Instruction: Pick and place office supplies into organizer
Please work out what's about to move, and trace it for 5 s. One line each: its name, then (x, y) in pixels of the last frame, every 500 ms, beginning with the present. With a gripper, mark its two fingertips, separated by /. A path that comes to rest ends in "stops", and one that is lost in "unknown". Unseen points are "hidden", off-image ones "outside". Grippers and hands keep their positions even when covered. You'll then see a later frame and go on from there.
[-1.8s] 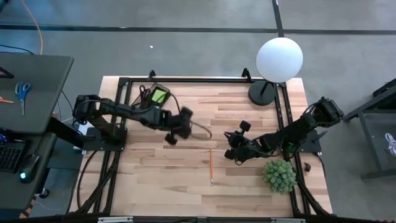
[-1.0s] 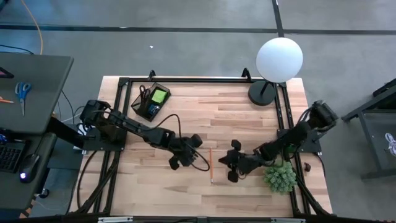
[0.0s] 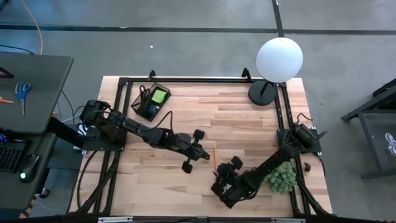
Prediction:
orange pencil: (216, 165) (211, 165) (206, 166) (200, 166) (196, 165) (196, 164) (197, 162) stops
robot's left gripper: (210, 156)/(210, 157) (207, 171)/(207, 171) (202, 176)/(202, 176) (199, 167)/(199, 167) (193, 164)/(193, 164) (197, 165)/(197, 167) (199, 164)/(197, 170) (197, 160)/(196, 165) (192, 158)/(190, 165) (191, 157)/(190, 164) (193, 160)/(192, 166)
robot's right gripper: (214, 172)/(218, 166) (216, 170)/(219, 166) (215, 170)/(215, 169) (210, 168)/(210, 167) (204, 166)/(204, 164) (203, 165)/(204, 163) (205, 169)/(205, 166) (210, 168)/(210, 165) (210, 165)/(211, 161) stops

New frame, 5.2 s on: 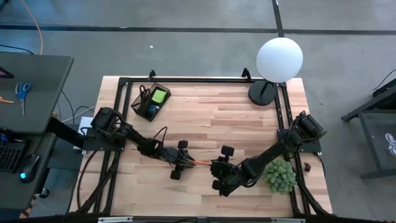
orange pencil: (199, 162) (199, 164) (199, 165) (199, 159) (197, 150) (185, 142) (179, 133) (174, 134) stops
robot's left gripper: (195, 161)/(193, 167) (197, 162)/(196, 165) (196, 163)/(196, 164) (198, 160)/(198, 160) (196, 151)/(196, 152) (185, 143)/(185, 143) (180, 133)/(180, 133) (175, 134)/(175, 134) stops
robot's right gripper: (210, 163)/(211, 160) (211, 163)/(212, 160) (211, 163)/(212, 160) (217, 157)/(218, 154) (231, 152)/(233, 149) (218, 150)/(220, 147) (199, 144)/(200, 141) (189, 135)/(190, 132) (183, 135)/(185, 128) (181, 133)/(183, 128) (179, 130)/(179, 130)

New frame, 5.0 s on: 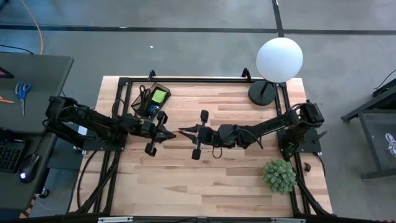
orange pencil: (174, 133) (178, 132) (180, 131) (179, 130) (175, 127) (172, 124) (164, 114) (152, 100) (142, 90) (143, 95) (144, 97)
robot's left gripper: (176, 136)/(176, 137) (180, 131)/(179, 137) (187, 133)/(186, 140) (187, 136)/(187, 136) (187, 137)/(187, 137) (185, 133)/(185, 133) (172, 109)/(172, 109) (149, 88)/(149, 88) (145, 89)/(145, 89) (144, 91)/(146, 93) (148, 86)/(152, 90)
robot's right gripper: (179, 130)/(179, 130) (182, 131)/(182, 131) (182, 132)/(182, 132) (183, 132)/(183, 131) (183, 132)/(184, 131) (186, 134)/(187, 130) (188, 140)/(190, 133) (190, 146)/(191, 141) (195, 147)/(196, 142) stops

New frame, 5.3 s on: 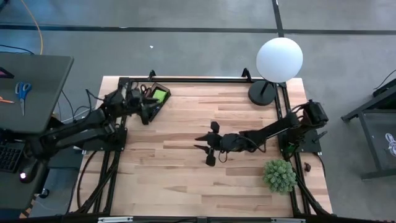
robot's left gripper: (159, 99)/(160, 103) (162, 120)/(162, 121) (164, 123)/(164, 123) (165, 119)/(165, 119) (164, 125)/(164, 126) (157, 126)/(157, 126) stops
robot's right gripper: (194, 145)/(195, 140) (208, 137)/(209, 132) (223, 132)/(224, 127) (220, 133)/(221, 128) (227, 134)/(228, 130) (236, 128)/(236, 124) (238, 123)/(239, 119) (239, 125)/(240, 121) (243, 124)/(245, 120) (244, 122)/(246, 118) (248, 120)/(250, 116)

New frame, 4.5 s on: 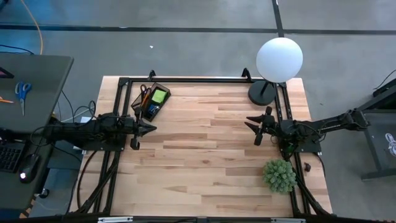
robot's right gripper: (244, 122)/(246, 118) (248, 120)/(250, 116) (251, 118)/(253, 114) stops

